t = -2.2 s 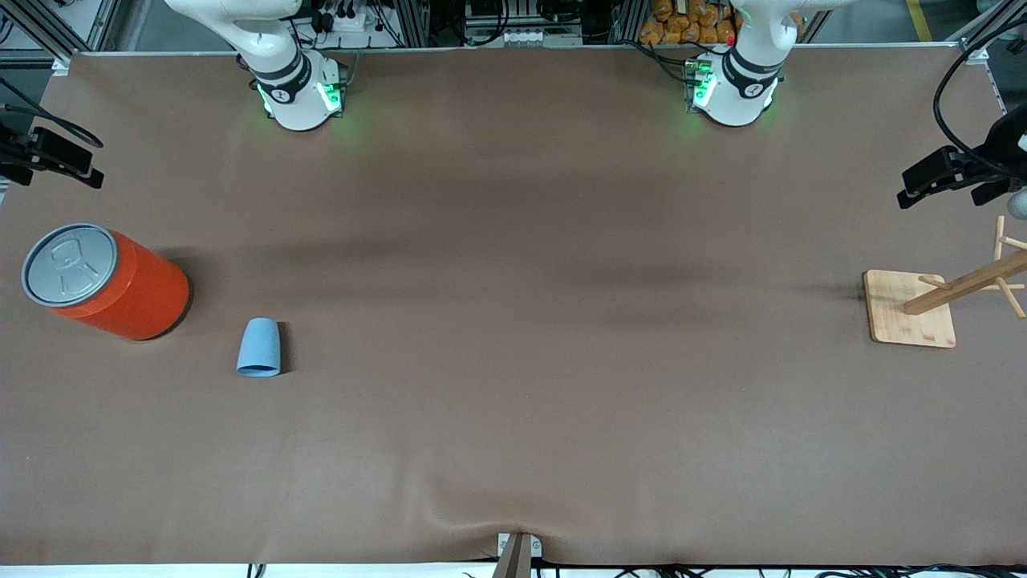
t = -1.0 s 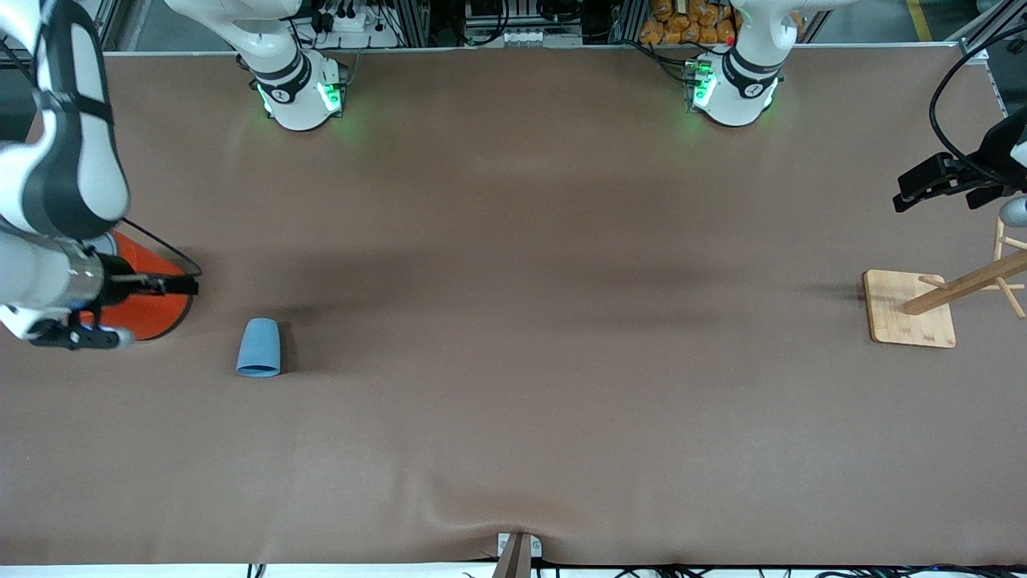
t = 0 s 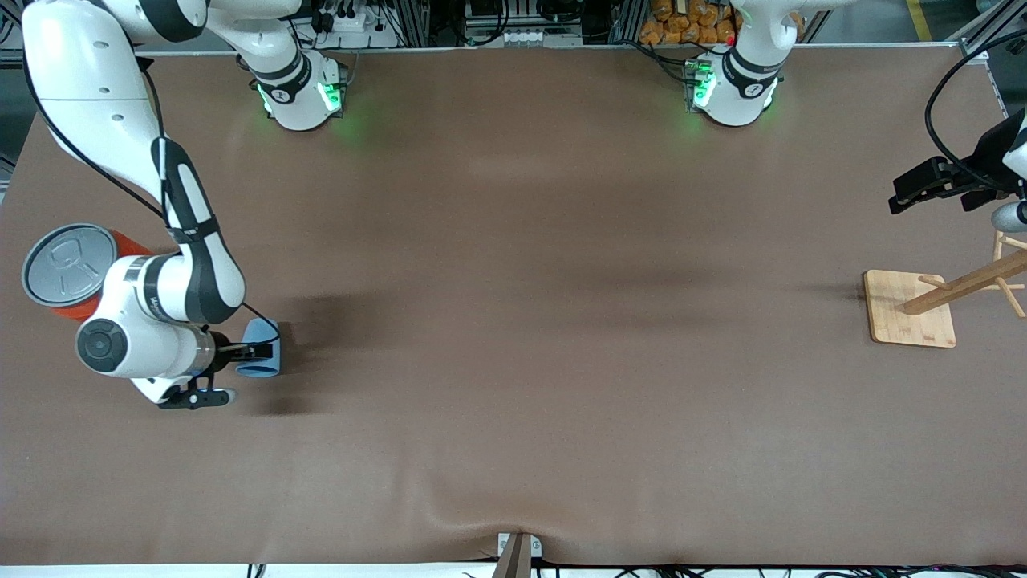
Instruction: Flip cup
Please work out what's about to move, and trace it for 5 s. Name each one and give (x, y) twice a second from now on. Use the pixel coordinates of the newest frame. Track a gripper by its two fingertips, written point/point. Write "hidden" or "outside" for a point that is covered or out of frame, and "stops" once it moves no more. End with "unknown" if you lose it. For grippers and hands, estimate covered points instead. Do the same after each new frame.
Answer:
light blue cup: (260, 347) (266, 349) (296, 352) (390, 338) (482, 310) (496, 312) stops
robot's left gripper: (894, 209)/(960, 205) (894, 209)/(960, 205) (894, 209)/(960, 205) (893, 209)/(959, 205) (892, 208)/(959, 205) (888, 207)/(954, 203) (869, 210)/(931, 209) (791, 239)/(836, 244) (716, 275)/(744, 278) (656, 295)/(674, 295) (579, 290)/(595, 293)
robot's right gripper: (224, 357)/(266, 354) (248, 346)/(284, 343) (261, 366)/(291, 347) (367, 358)/(383, 324) (485, 320)/(487, 287) (492, 328)/(493, 288) (488, 318)/(491, 275) (389, 316)/(416, 271) (235, 301)/(288, 268) (104, 250)/(170, 239) (50, 229)/(110, 230)

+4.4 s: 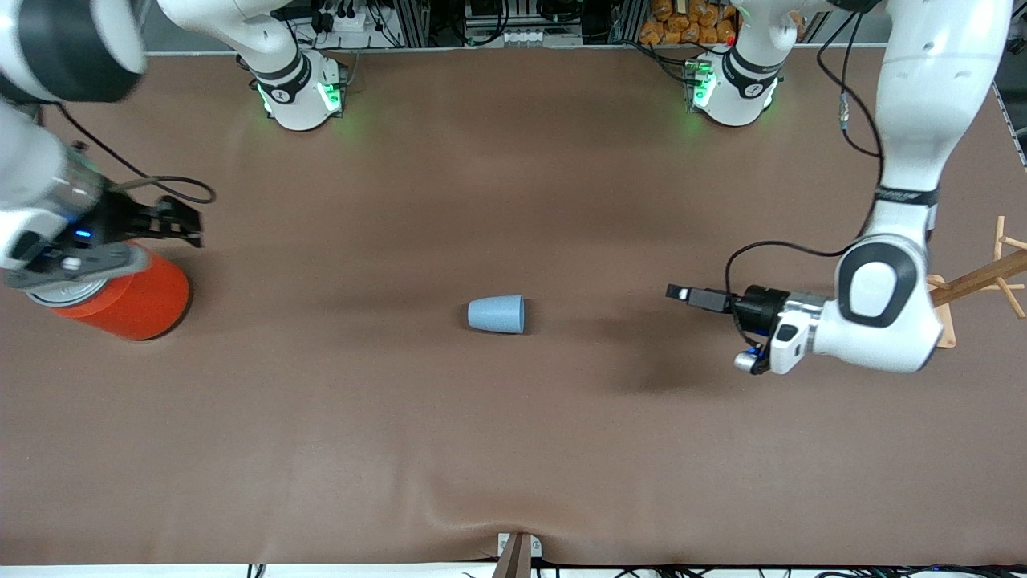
light blue cup: (497, 313) (497, 313) (497, 313) (497, 313) (497, 313) (497, 314) (493, 317) (490, 319) (504, 323) (569, 326) (673, 329)
robot's left gripper: (669, 290)/(688, 291) (594, 296)/(611, 299) (563, 292)/(579, 296) (528, 301)/(542, 304) (511, 314)/(526, 316) (496, 314)/(510, 316) (497, 316)/(499, 317) (496, 321)/(497, 321) (506, 323)/(507, 323) (557, 325)/(560, 325) (658, 325)/(661, 325)
robot's right gripper: (134, 258)/(198, 242) (49, 233)/(111, 231) (59, 218)/(120, 219) (34, 196)/(98, 198) (38, 183)/(103, 184) (38, 180)/(103, 180) (36, 181)/(101, 182) (35, 184)/(100, 184) (38, 186)/(104, 186) (36, 187)/(102, 187) (28, 186)/(94, 188)

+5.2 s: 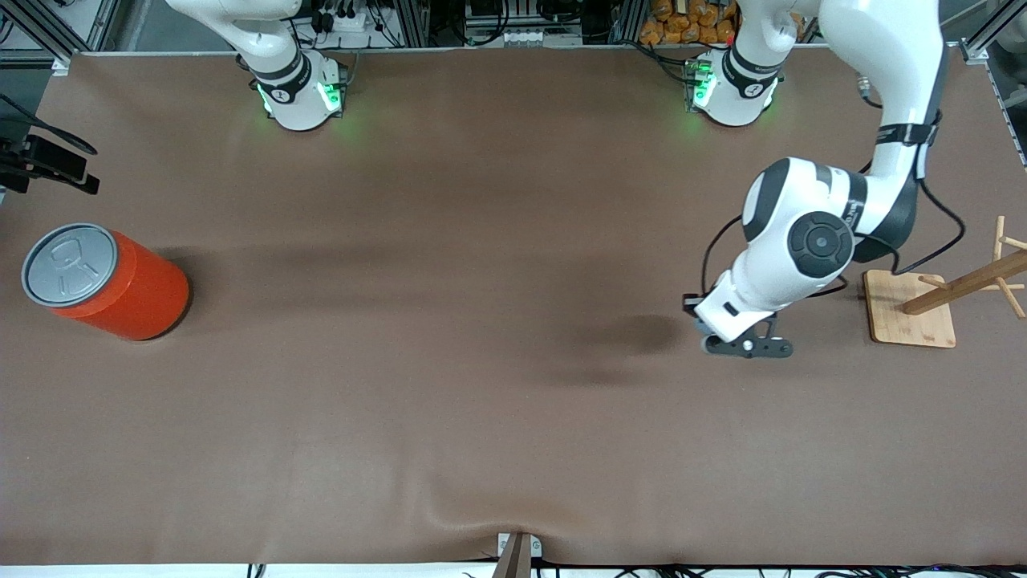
light blue cup: (716, 324) (751, 315) stops
robot's left gripper: (699, 318)/(702, 319) (739, 311)/(742, 311) (748, 313)/(752, 313) (737, 315)/(757, 315) (743, 322)/(793, 321) (767, 317)/(823, 314) (794, 316)/(856, 312) (818, 290)/(882, 285) (852, 223)/(921, 217) (878, 165)/(951, 160) (900, 175)/(971, 172)

